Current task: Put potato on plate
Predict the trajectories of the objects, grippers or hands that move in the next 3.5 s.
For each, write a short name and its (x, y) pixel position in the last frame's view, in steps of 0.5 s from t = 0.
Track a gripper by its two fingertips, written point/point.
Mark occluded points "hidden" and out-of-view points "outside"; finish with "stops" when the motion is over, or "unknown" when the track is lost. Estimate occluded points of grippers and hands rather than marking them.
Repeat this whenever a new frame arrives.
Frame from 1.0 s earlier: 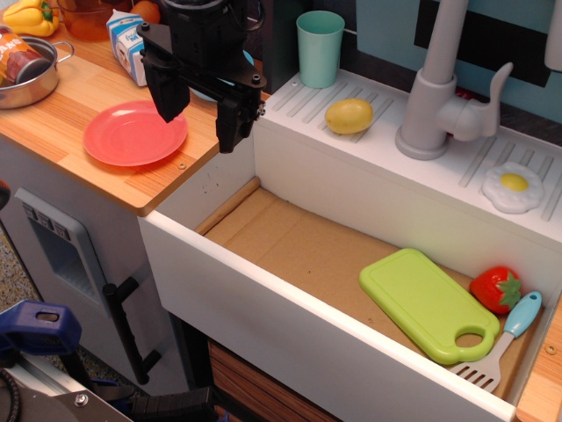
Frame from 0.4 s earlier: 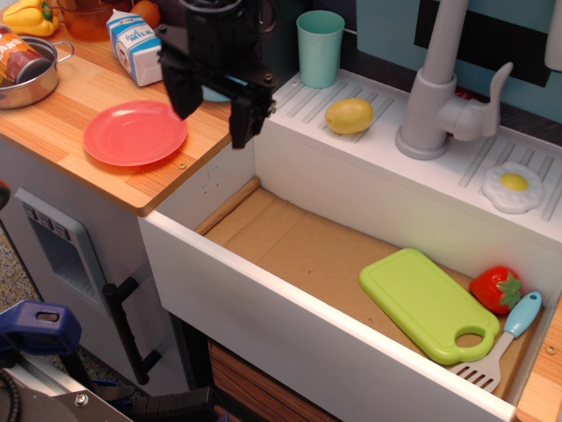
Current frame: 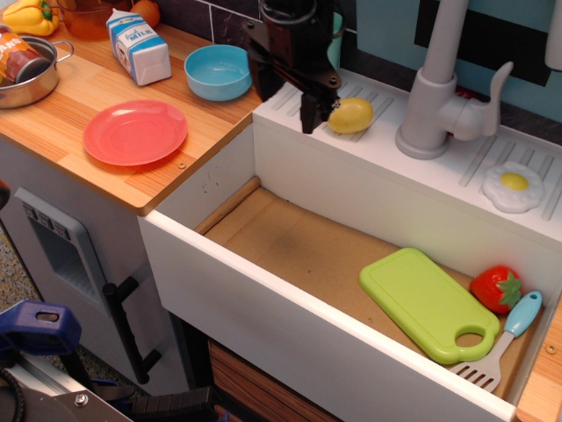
yellow potato: (349, 116) (356, 112) (348, 114) (335, 113) (326, 117) (220, 109) (155, 118) (128, 127)
black robot gripper: (264, 101)/(307, 133) (309, 94)/(347, 125) (322, 100)/(360, 128) (317, 115)/(348, 134) (306, 125)/(338, 143) (197, 118)/(235, 139) (134, 127)/(172, 146) (109, 134)/(144, 152)

